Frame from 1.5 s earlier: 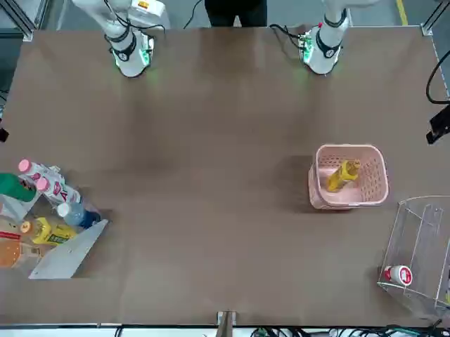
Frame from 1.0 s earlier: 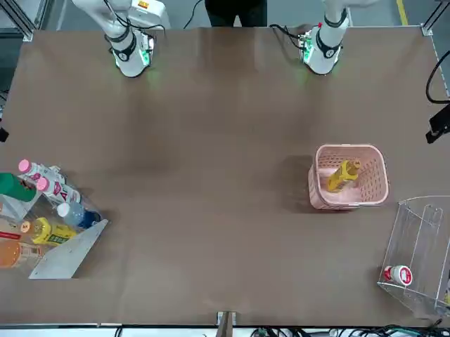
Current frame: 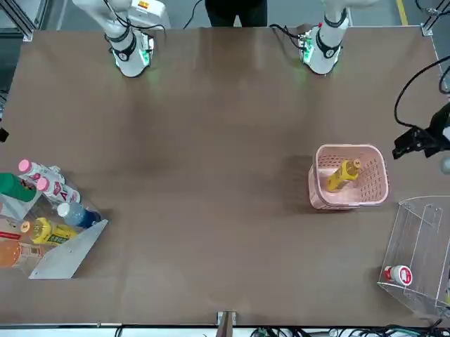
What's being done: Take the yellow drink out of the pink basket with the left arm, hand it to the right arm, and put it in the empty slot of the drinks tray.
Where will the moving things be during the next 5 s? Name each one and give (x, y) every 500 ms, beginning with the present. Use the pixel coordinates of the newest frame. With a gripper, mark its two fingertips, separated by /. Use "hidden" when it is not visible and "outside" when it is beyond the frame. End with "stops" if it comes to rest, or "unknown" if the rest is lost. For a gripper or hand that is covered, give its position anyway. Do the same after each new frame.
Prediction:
right gripper: (394, 152)/(396, 159) (380, 161)/(381, 168) (365, 170)/(366, 178) (354, 174)/(355, 183) (348, 172)/(351, 181) (343, 169)/(346, 179) (341, 168)/(347, 176) (341, 167)/(352, 173) (342, 166)/(356, 170) (344, 167)/(360, 168) (346, 168)/(360, 166)

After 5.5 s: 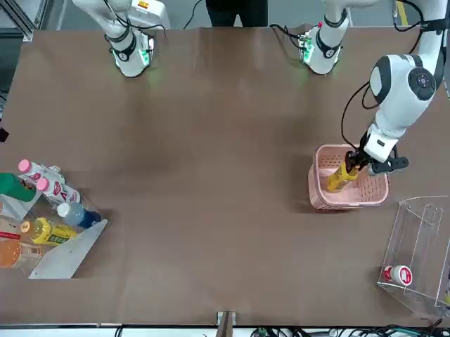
yellow drink bottle: (343, 176) (343, 176) (343, 176) (345, 176) (357, 176) (369, 167) (348, 172) (315, 167) (283, 161) (253, 168) (236, 173)
right gripper: (348, 168)/(359, 165) (349, 168)/(359, 164) (350, 168)/(359, 164) (353, 169)/(362, 164) (368, 168)/(378, 163) (382, 157)/(393, 152) (361, 163)/(373, 161) (322, 156)/(334, 155) (283, 150)/(295, 150) (249, 156)/(259, 156) (232, 161)/(243, 161)

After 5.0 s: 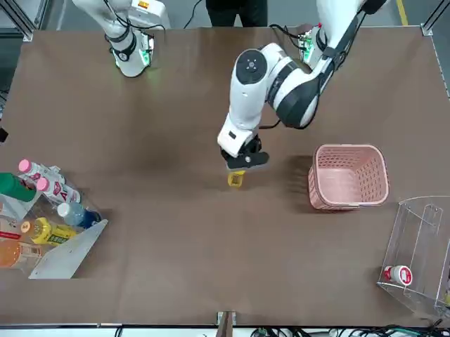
yellow drink bottle: (236, 173) (229, 176) (225, 182) (223, 180) stops
left gripper: outside outside outside outside outside outside outside outside outside (22, 114)/(55, 115) (96, 105)/(129, 103)
right gripper: (232, 161)/(243, 161) (224, 166)/(235, 166) (220, 173)/(230, 172) (217, 171)/(227, 171) (214, 173)/(231, 171) (214, 176)/(233, 172) (246, 177)/(267, 173) (316, 185)/(339, 179) (386, 196)/(413, 187) (399, 194)/(426, 183) (398, 187)/(425, 176)

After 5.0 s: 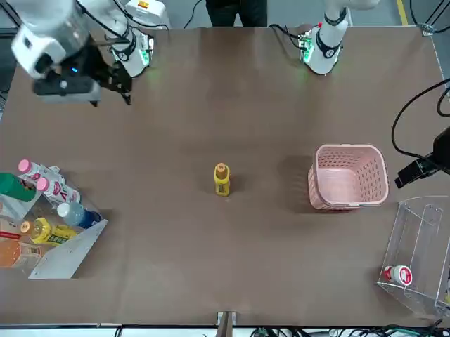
left gripper: (96, 105)/(129, 103) (156, 116)/(181, 113) (184, 143)/(205, 138) (201, 155)/(219, 154) (211, 161)/(227, 165) (214, 164)/(229, 168) (215, 166)/(230, 170) (215, 167)/(230, 172) stops

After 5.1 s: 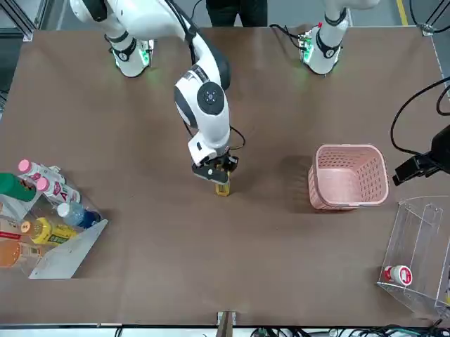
yellow drink bottle: (222, 179) (222, 179) (222, 179) (221, 178) (206, 172) (161, 161) (99, 156) (53, 150) (28, 151) (10, 167) (6, 186)
left gripper: (217, 168)/(228, 172) (218, 169)/(228, 172) (217, 169)/(227, 172) (216, 168)/(226, 171) (200, 159)/(210, 162) (152, 147)/(160, 151) (84, 143)/(85, 150) (33, 137)/(29, 146) (18, 132)/(13, 141) outside outside
right gripper: (395, 185)/(423, 175) (395, 185)/(423, 175) (397, 184)/(427, 176) (404, 179)/(436, 171) (410, 170)/(443, 163) (411, 166)/(444, 160) (411, 161)/(444, 156) (411, 158)/(444, 154) stops

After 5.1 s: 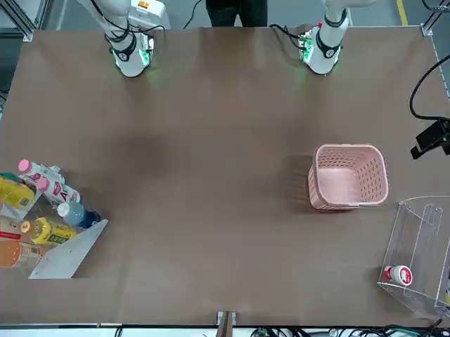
yellow drink bottle: (6, 190) (11, 197) (13, 204) (15, 208) (18, 210) (23, 210) (28, 209) stops
right gripper: (414, 158)/(447, 154) (416, 158)/(449, 153) (418, 157)/(449, 151) (418, 157)/(449, 149) (418, 157)/(449, 149) (420, 155)/(449, 147) (422, 153)/(449, 145) stops

